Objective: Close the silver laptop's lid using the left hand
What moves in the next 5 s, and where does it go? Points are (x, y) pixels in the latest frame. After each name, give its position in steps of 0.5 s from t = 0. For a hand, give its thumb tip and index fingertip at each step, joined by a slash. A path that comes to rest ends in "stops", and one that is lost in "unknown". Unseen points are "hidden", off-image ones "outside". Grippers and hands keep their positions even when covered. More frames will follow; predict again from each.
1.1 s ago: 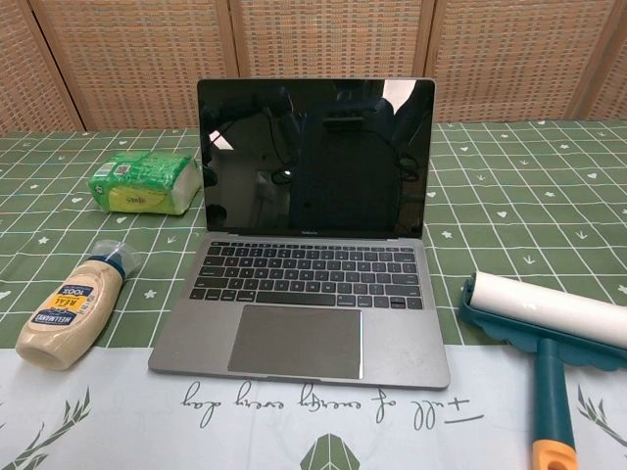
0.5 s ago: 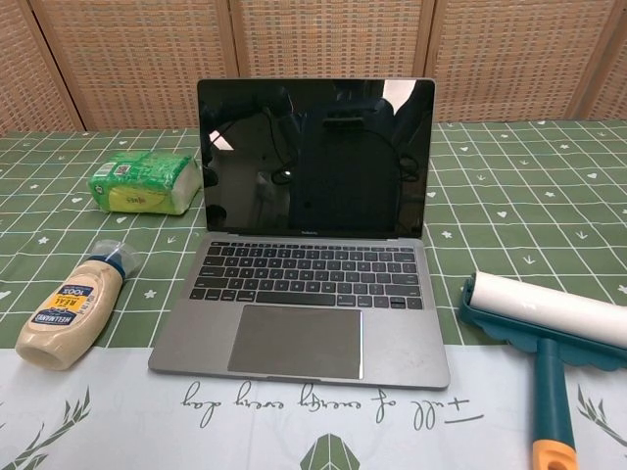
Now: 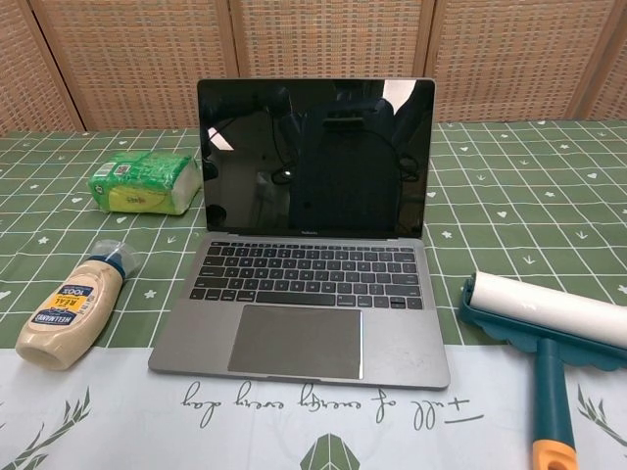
silver laptop: (308, 238) (308, 238) (308, 238) (308, 238) (308, 237) (308, 236) (309, 247) (307, 280) (305, 309) stops
five-fingered robot hand: outside outside (183, 37)/(232, 31) (270, 36)/(286, 43) (291, 59)/(297, 75) (298, 52)/(294, 74) (300, 64)/(287, 97) (284, 129)/(276, 163) (268, 214)/(266, 244) (258, 272)/(262, 300) (236, 279)/(264, 271)

